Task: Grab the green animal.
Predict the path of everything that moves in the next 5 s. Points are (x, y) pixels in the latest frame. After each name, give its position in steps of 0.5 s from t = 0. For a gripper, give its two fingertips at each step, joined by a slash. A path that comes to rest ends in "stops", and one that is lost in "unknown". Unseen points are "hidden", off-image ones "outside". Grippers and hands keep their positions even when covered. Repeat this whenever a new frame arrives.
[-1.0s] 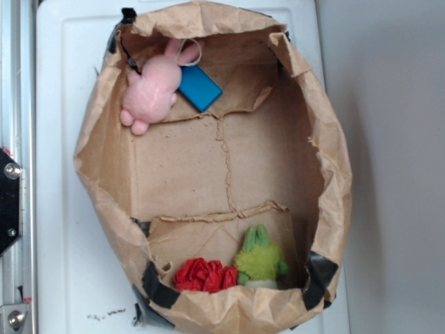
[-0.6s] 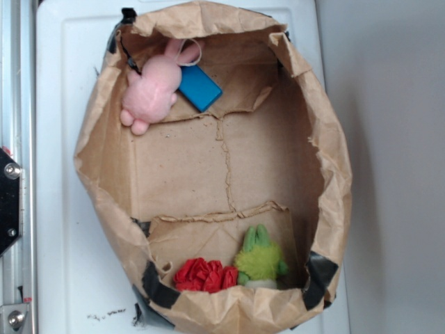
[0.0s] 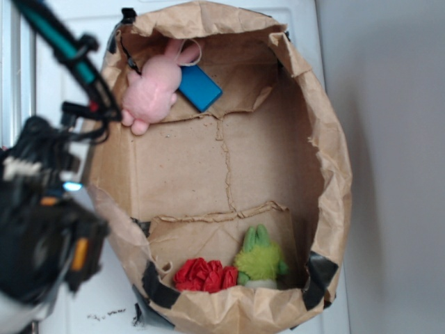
red crumpled paper: (206, 277) (206, 277) (206, 277) (206, 277) (206, 277) (206, 277) (206, 277) (207, 282) (222, 288) (220, 288) (218, 288)
black robot gripper: (83, 195)/(80, 268) (170, 169)/(155, 248) (254, 170)/(222, 250) (254, 173)/(214, 248) (258, 173)/(210, 240) (267, 172)/(214, 227) (261, 181)/(212, 233) (258, 204)/(212, 262) (275, 212)/(229, 271) (272, 222)/(224, 273) (270, 232)/(220, 274)

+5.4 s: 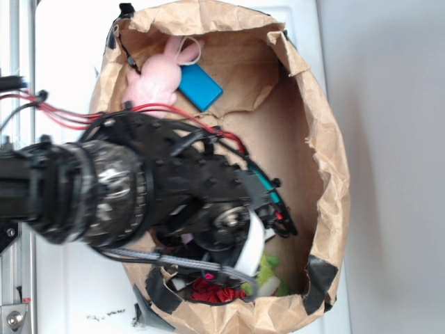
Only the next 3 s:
green plush animal: (261, 269) (260, 270) (259, 271) (257, 269) (241, 247) (240, 191) (240, 136)
red crumpled paper: (216, 287) (216, 286) (215, 285) (214, 285) (216, 278) stops
black robot gripper: (268, 240)/(216, 275) (262, 244)/(221, 273) (256, 247)/(226, 271) (252, 246)/(226, 268) (240, 219)/(219, 250) (235, 167)/(222, 202) (229, 115)/(226, 153)

